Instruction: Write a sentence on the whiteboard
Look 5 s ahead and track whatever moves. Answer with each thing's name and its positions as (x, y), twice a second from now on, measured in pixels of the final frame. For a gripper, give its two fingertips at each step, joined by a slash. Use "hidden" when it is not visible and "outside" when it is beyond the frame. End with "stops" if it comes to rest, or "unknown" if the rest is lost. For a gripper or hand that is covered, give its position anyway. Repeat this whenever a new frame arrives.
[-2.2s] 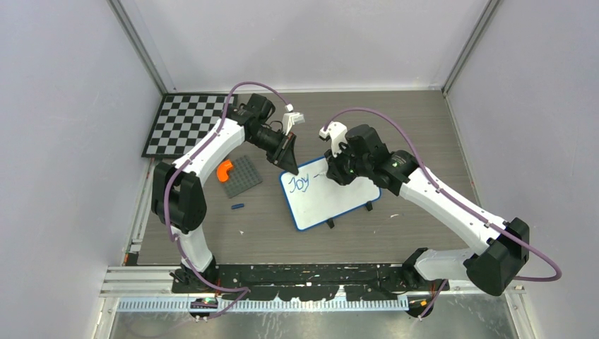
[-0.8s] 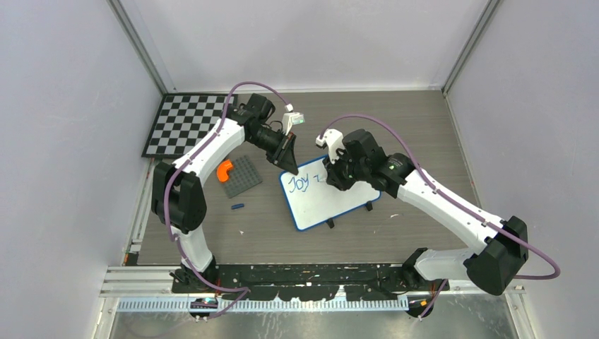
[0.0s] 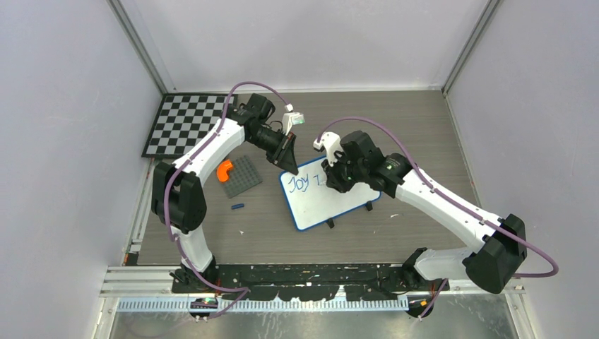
white marker pen: (331, 183) (330, 177) (329, 173) (330, 174) (333, 177) (333, 181) (333, 180) (332, 176) (333, 176) (337, 183) (346, 172)
robot's right gripper: (329, 183)/(331, 181) (329, 178)/(331, 176) (326, 173)/(328, 171) (329, 175)/(331, 172) (330, 175)/(332, 173) (331, 183)/(333, 181) (330, 179)/(332, 177) (330, 175)/(332, 173) (333, 176)/(335, 174) (335, 185)/(337, 183) (342, 172)/(344, 170)

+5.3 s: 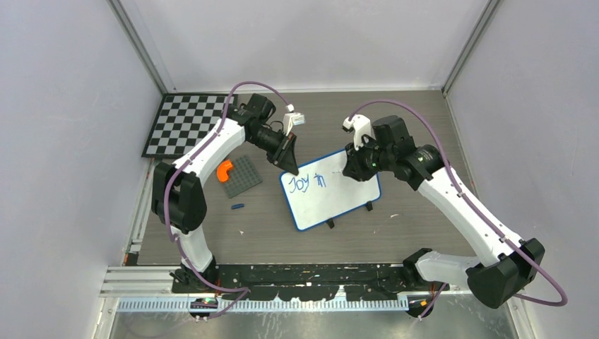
robot's right gripper: (345, 172)/(347, 171) (342, 173)/(344, 171) (343, 170)/(345, 168) (340, 171)/(342, 169) (339, 176)/(341, 174) (346, 176)/(348, 174) (340, 184)/(342, 182) (345, 178)/(347, 176) (346, 175)/(348, 173) (347, 170)/(350, 168) (350, 176)/(352, 174)

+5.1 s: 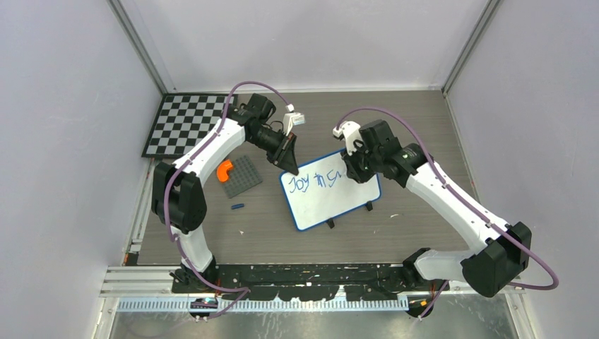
white marker pen: (351, 174) (353, 172) (356, 171) (357, 168) (357, 167) (358, 170) (359, 169) (359, 168) (361, 170) (362, 163) (362, 164)
robot's right gripper: (350, 174)/(352, 172) (352, 172)/(354, 170) (354, 172)/(357, 170) (356, 168)/(359, 166) (354, 168)/(356, 167) (356, 171)/(358, 170) (357, 169)/(359, 167) (357, 167)/(359, 166) (361, 171)/(363, 170) (362, 160)/(364, 158) (361, 164)/(363, 162)

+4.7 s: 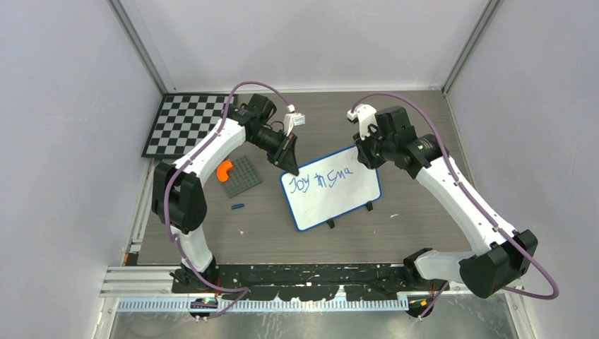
white marker pen: (362, 159) (364, 167) (367, 167) (367, 165) (370, 177) (363, 169) (347, 182) (337, 201) (333, 202) (338, 199) (343, 200)
robot's right gripper: (361, 159)/(363, 157) (362, 172)/(365, 170) (365, 162)/(368, 160) (364, 161)/(366, 159) (368, 179)/(371, 177) (366, 167)/(368, 165) (339, 189)/(341, 187) (333, 203)/(334, 200) (331, 202)/(332, 199) (332, 195)/(333, 192) (341, 196)/(342, 194)

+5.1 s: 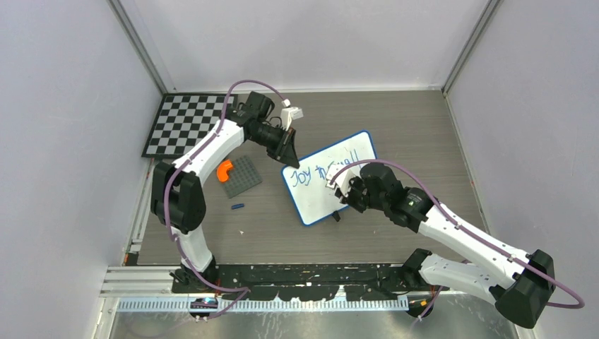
blue-framed whiteboard: (332, 178) (335, 181) (336, 181) (336, 182) (330, 180) (317, 178) (302, 177) (294, 175) stops
white marker pen: (344, 200) (344, 190) (357, 170) (363, 160) (364, 159) (364, 160) (362, 163) (348, 170) (334, 172) (322, 181) (309, 192)
robot's left gripper: (297, 164)/(298, 165) (286, 139)/(296, 151) (281, 144)/(286, 159) (314, 167)/(320, 169) (324, 188)/(328, 188) (301, 192)/(303, 192) (284, 191)/(287, 191) (267, 152)/(278, 156) (268, 139)/(276, 139) (286, 154)/(287, 154) (296, 153)/(296, 153)
robot's right gripper: (341, 197)/(342, 194) (344, 189)/(345, 186) (357, 165)/(359, 162) (362, 159)/(365, 157) (363, 159)/(365, 156) (363, 160)/(365, 158) (362, 163)/(364, 161) (345, 173)/(347, 171) (331, 170)/(332, 168) (318, 182)/(319, 180) (307, 190)/(308, 188)

